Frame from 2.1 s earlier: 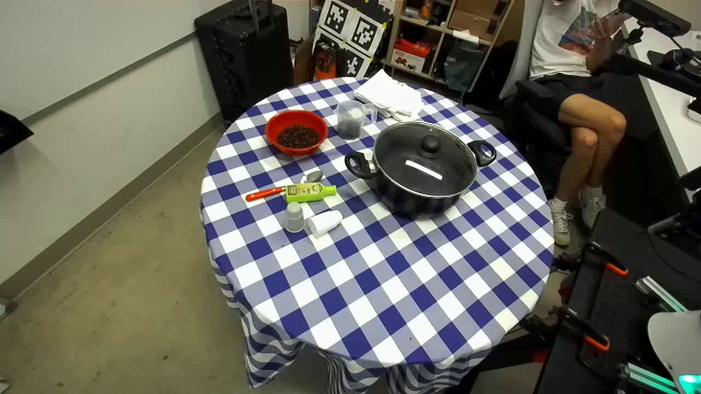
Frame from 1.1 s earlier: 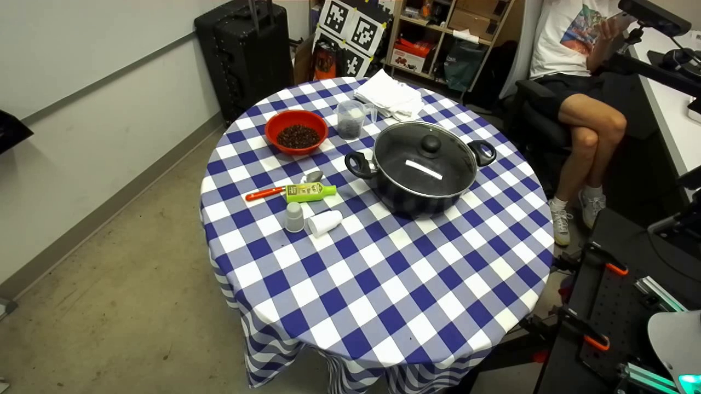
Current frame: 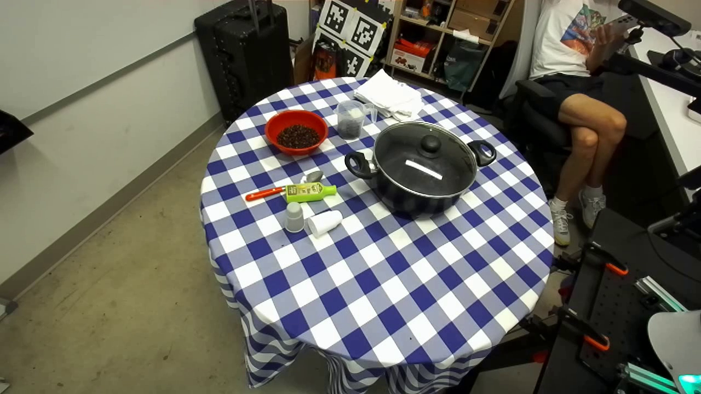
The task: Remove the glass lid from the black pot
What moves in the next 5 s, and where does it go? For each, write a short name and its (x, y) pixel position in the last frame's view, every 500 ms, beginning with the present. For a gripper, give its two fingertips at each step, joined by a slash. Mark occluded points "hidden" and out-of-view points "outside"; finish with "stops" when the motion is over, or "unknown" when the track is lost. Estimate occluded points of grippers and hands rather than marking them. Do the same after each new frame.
gripper: (681, 183)/(655, 227) (681, 183)/(655, 227) (641, 168)/(613, 209) (564, 132)/(532, 156) (490, 97)/(453, 108) (455, 95)/(420, 101) (452, 113)/(418, 121) (453, 125)/(420, 136) (449, 137)/(418, 147) (442, 143)/(423, 150) (441, 144)/(425, 150)

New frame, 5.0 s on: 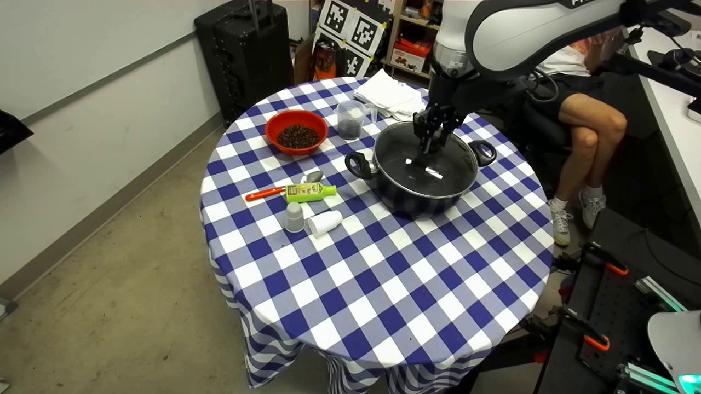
glass lid with black knob: (426, 159) (457, 144) (522, 139) (550, 183) (553, 204) (547, 214) (537, 221) (525, 227) (514, 230) (503, 227) (502, 229)
gripper: (441, 144)/(425, 150) (465, 122)/(452, 132) (541, 108)/(531, 121) (575, 160)/(564, 174) (570, 183)/(557, 195) (558, 193)/(544, 203) (546, 203)/(531, 213) (531, 213)/(516, 221) (529, 218)/(514, 225) (518, 214)/(502, 221) (534, 212)/(505, 226)

